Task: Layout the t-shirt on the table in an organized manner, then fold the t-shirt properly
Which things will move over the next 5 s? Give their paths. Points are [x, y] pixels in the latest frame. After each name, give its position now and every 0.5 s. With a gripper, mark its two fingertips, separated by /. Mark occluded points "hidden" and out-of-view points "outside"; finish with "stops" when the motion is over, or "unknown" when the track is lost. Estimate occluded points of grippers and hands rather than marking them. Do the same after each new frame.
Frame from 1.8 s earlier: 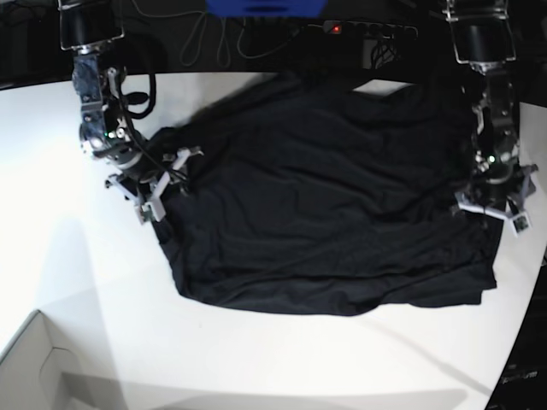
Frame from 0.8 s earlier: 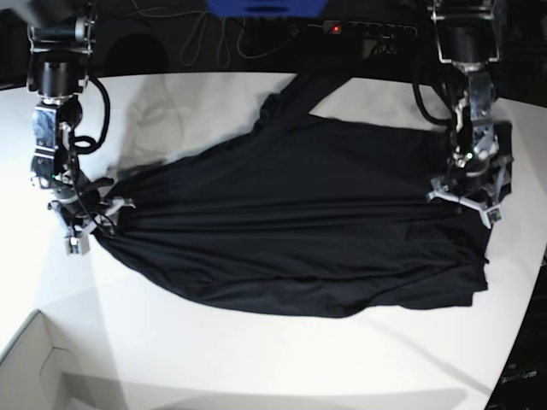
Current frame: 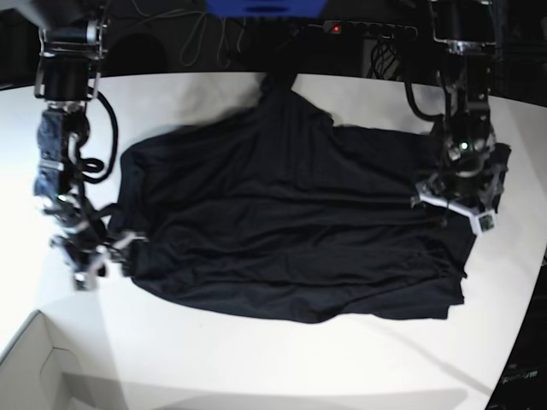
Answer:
black t-shirt: [302, 217] [299, 214] [285, 214] [278, 215] [271, 216] [264, 216] [260, 213] [257, 210] [256, 210] [247, 221] [245, 230]
robot's left gripper: [469, 211]/[438, 222] [483, 170]/[454, 181] [479, 168]/[450, 180] [482, 183]/[451, 195] [454, 170]/[422, 178] [459, 200]/[429, 210] [460, 203]/[429, 213] [455, 221]/[424, 232] [420, 200]/[386, 207] [432, 189]/[401, 195] [445, 229]/[415, 237]
robot's right gripper: [128, 272]/[105, 272] [190, 288]/[169, 290] [145, 298]/[123, 298] [152, 319]/[130, 319] [132, 266]/[107, 264] [135, 196]/[113, 195] [97, 236]/[76, 232] [106, 269]/[84, 268] [108, 198]/[83, 197] [134, 181]/[111, 180] [135, 242]/[113, 241]

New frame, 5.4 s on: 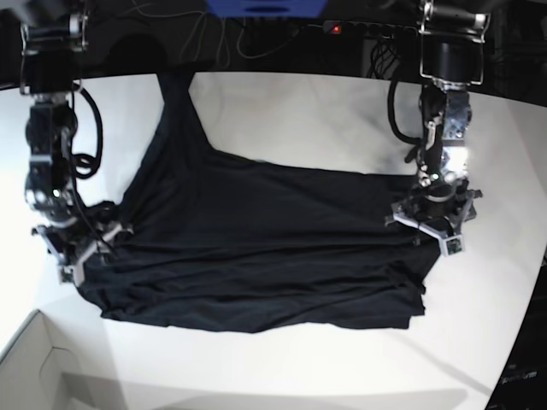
black t-shirt: [247, 237] [253, 236] [257, 236] [257, 236] [259, 236] [262, 237] [265, 237] [268, 237] [268, 237] [271, 241] [273, 245]
robot's left gripper: [443, 233]/[412, 241] [428, 203]/[394, 209] [420, 171]/[387, 176] [421, 164]/[387, 169] [425, 164]/[390, 168] [415, 146]/[379, 148] [319, 141]/[282, 130] [309, 128]/[273, 119] [275, 126]/[256, 118] [368, 167]/[367, 167] [475, 183]/[475, 183]
robot's right gripper: [112, 258]/[88, 258] [139, 132]/[113, 132] [200, 88]/[174, 92] [199, 87]/[174, 91] [187, 96]/[184, 97] [199, 211]/[196, 212] [249, 272]/[246, 273] [251, 274]/[248, 275] [247, 280]/[244, 281] [230, 279]/[227, 280] [218, 179]/[216, 179]

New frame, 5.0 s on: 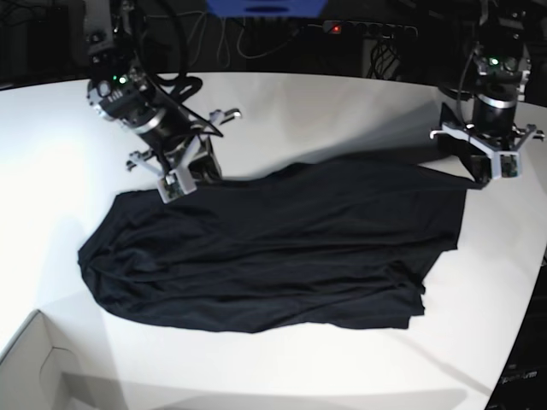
black t-shirt: [273, 245] [275, 244] [279, 241] [277, 239] [268, 233] [258, 224] [254, 218] stops
robot's left gripper: [475, 183]/[475, 183] [477, 186]/[476, 186] [452, 165]/[452, 165] [453, 171]/[453, 171] [416, 168]/[416, 168] [351, 128]/[350, 128] [367, 136]/[367, 136] [404, 161]/[404, 161] [407, 157]/[406, 156] [424, 177]/[423, 177] [342, 112]/[342, 112]
robot's right gripper: [218, 179]/[216, 179] [227, 177]/[225, 177] [209, 195]/[193, 201] [199, 191]/[187, 195] [156, 162]/[155, 163] [120, 150]/[119, 150] [101, 142]/[100, 143] stops

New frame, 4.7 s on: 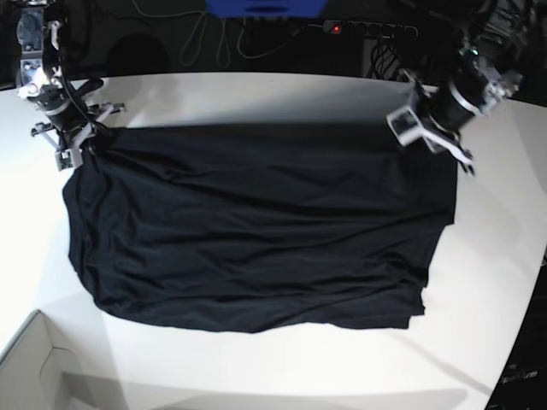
robot's left gripper: [398, 151]/[398, 150] [344, 109]/[344, 109] [386, 166]/[386, 166] [407, 194]/[407, 194] [385, 196]/[384, 195] [346, 116]/[346, 115] [323, 107]/[310, 74] [412, 157]/[374, 141] [405, 126]/[372, 119] [416, 123]/[414, 122] [471, 119]/[470, 119]
robot's right gripper: [103, 141]/[102, 142] [103, 142]/[102, 142] [103, 142]/[102, 142] [103, 142]/[102, 142] [103, 141]/[102, 142] [105, 142]/[104, 142] [105, 142]/[104, 142] [106, 143]/[105, 143] [106, 143]/[105, 143] [106, 143]/[105, 143] [116, 143]/[115, 143]

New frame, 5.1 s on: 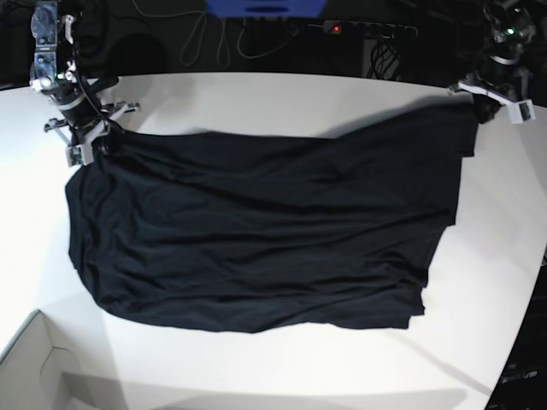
black t-shirt: [265, 220] [265, 216] [260, 208] [261, 204] [261, 204] [261, 204] [261, 204] [261, 204] [261, 204] [261, 202] [263, 199]
robot's left gripper: [480, 121]/[480, 121] [500, 128]/[500, 129] [501, 139]/[500, 139] [491, 127]/[491, 127] [524, 137]/[506, 140] [518, 140]/[499, 145] [471, 110]/[444, 116] [467, 108]/[442, 116] [454, 117]/[453, 117] [459, 112]/[459, 113] [487, 117]/[486, 117]
robot's right gripper: [117, 140]/[116, 140] [112, 135]/[111, 135] [92, 133]/[91, 133] [91, 132]/[90, 132] [97, 131]/[96, 131] [91, 136]/[81, 137] [86, 142]/[68, 143] [105, 129]/[87, 131] [124, 121]/[103, 124] [129, 117]/[126, 118] [112, 119]/[110, 119]

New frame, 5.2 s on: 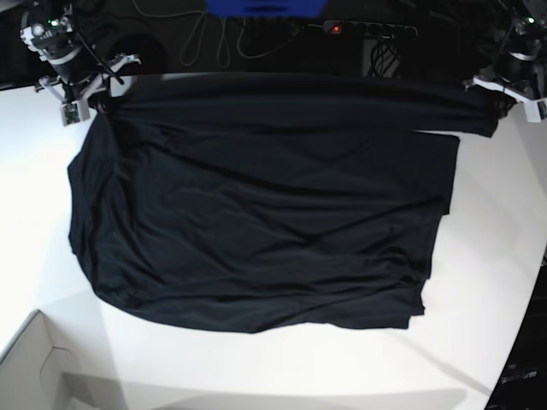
black t-shirt: [263, 197] [263, 193] [263, 196] [262, 207] [259, 211] stops
robot's left gripper: [493, 118]/[492, 118] [496, 109]/[495, 109] [502, 116]/[501, 116] [501, 143]/[500, 143] [484, 170]/[483, 171] [479, 170]/[478, 170] [476, 159]/[455, 161] [469, 143]/[446, 146] [468, 146]/[430, 152] [428, 162]/[423, 163] [444, 147]/[442, 148]
robot's right gripper: [110, 107]/[108, 107] [111, 85]/[110, 85] [111, 94]/[110, 94] [105, 127]/[104, 127] [116, 141]/[114, 141] [108, 149]/[106, 149] [108, 150]/[106, 150] [109, 147]/[108, 147] [113, 138]/[105, 139] [119, 144]/[106, 146] [170, 115]/[146, 122]

